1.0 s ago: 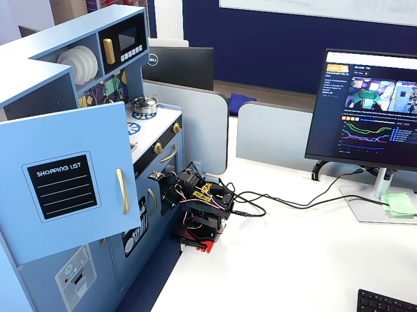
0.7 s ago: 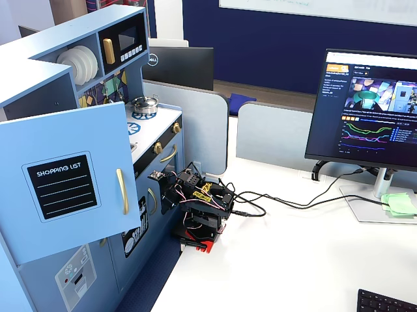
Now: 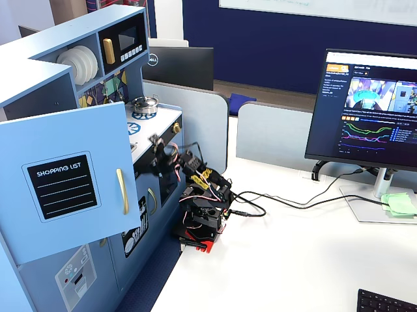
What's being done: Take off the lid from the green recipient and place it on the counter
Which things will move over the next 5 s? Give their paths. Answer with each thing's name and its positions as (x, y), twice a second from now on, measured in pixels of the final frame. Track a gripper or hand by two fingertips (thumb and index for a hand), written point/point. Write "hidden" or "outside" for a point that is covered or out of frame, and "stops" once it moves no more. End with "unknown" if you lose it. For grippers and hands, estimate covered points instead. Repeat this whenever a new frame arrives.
black robot gripper: (134, 174)/(135, 169) (128, 147)/(131, 135) (115, 143)/(120, 129) (114, 142)/(118, 131) (115, 141)/(118, 134) (117, 139)/(120, 134) (125, 137)/(129, 132) (133, 134)/(138, 129) (140, 135)/(145, 130) (137, 136)/(149, 131) (132, 146)/(149, 140)
human hand: outside outside outside outside (410, 244)/(412, 278) outside outside outside (403, 226)/(392, 248) (412, 223)/(401, 246) outside

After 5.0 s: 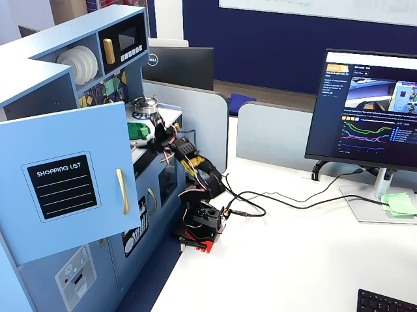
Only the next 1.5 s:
black robot gripper: (132, 146)/(149, 140) (149, 193)/(161, 192) (160, 216)/(163, 214) (163, 216)/(165, 214)

